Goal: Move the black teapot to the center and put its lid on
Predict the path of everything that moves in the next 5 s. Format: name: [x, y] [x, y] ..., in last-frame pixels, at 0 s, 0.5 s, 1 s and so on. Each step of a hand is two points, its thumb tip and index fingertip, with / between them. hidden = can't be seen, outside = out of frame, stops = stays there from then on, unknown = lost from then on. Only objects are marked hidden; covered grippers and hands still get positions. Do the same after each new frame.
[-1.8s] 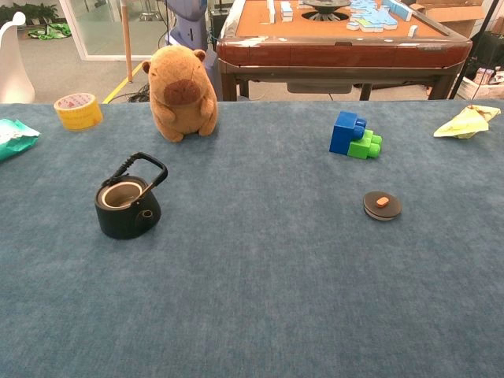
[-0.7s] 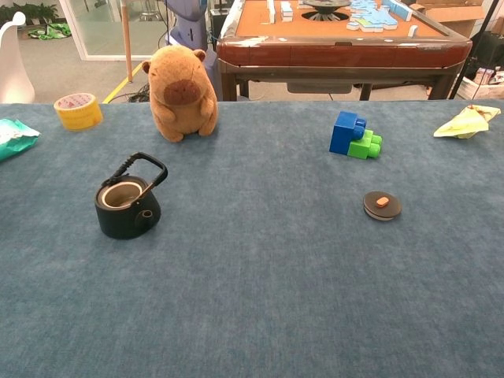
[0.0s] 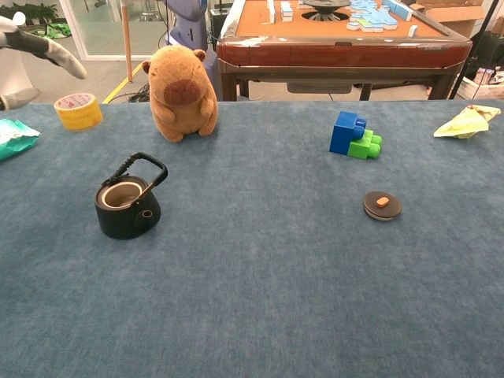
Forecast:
black teapot: [129, 202] [129, 202] [129, 202] [129, 202] [129, 202] [128, 202] [124, 203] [120, 202] stops
left robot hand: [38, 92]/[84, 76] [100, 112]/[137, 104] [129, 132]/[156, 129] [141, 149]/[161, 148] [148, 162]/[160, 159] [151, 167]/[155, 162] [140, 163]/[140, 159] [113, 155]/[114, 159] [94, 152]/[103, 161] [96, 163]/[110, 168] [100, 171]/[111, 177]

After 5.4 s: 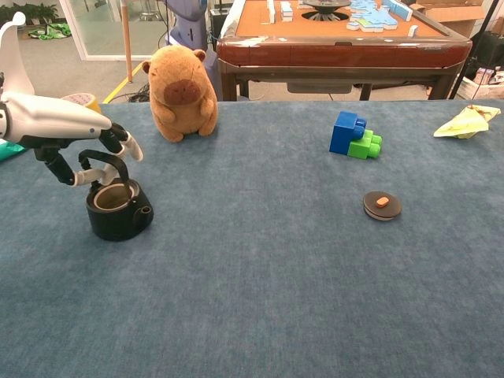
black teapot: [118, 202] [116, 205] [115, 209] [117, 207] [130, 191] [168, 171] [222, 161] [267, 169] [294, 190] [292, 203] [285, 209]
left robot hand: [102, 173]/[106, 182] [101, 174]/[105, 186] [102, 171]/[106, 186] [103, 170]/[101, 182] [114, 148]/[114, 162] [152, 123]/[153, 138] [211, 108]/[212, 125] [264, 119]/[264, 135] [292, 142]/[290, 157] [292, 161]/[288, 173] [284, 168]/[300, 169]

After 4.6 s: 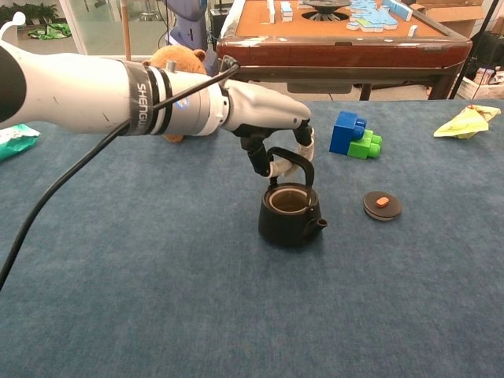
black teapot: [291, 206] [283, 210] [266, 210] stops
left robot hand: [291, 165]/[287, 176] [283, 169]/[304, 168] [272, 168]/[303, 145] [281, 168]/[310, 138] [229, 129]/[256, 96] [132, 93]/[159, 56] outside outside outside outside outside
right robot hand: outside outside outside outside outside outside [502, 142]/[480, 90] [468, 172]/[425, 122] [427, 196]/[380, 155] [408, 206]/[370, 173] [401, 213]/[367, 183]

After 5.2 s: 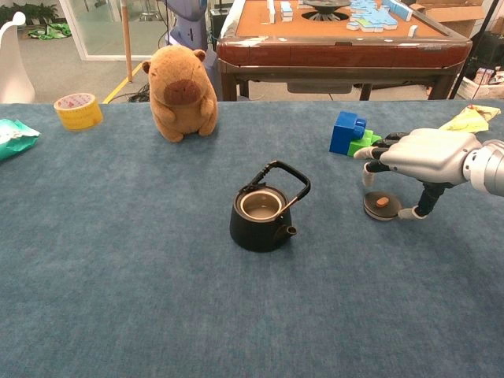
round black lid with orange knob: [382, 206] [381, 206] [375, 203] [329, 175] [280, 171] [263, 184] [260, 194] [261, 201] stops
right robot hand: [399, 213]/[368, 185] [396, 218]/[365, 192] [389, 215]/[360, 190] [343, 188]/[313, 163] [295, 182]/[263, 158] [279, 195]/[246, 171] [276, 205]/[242, 182] [276, 206]/[241, 183] [272, 190]/[233, 162] [364, 132]/[330, 94] [469, 109]/[441, 61]

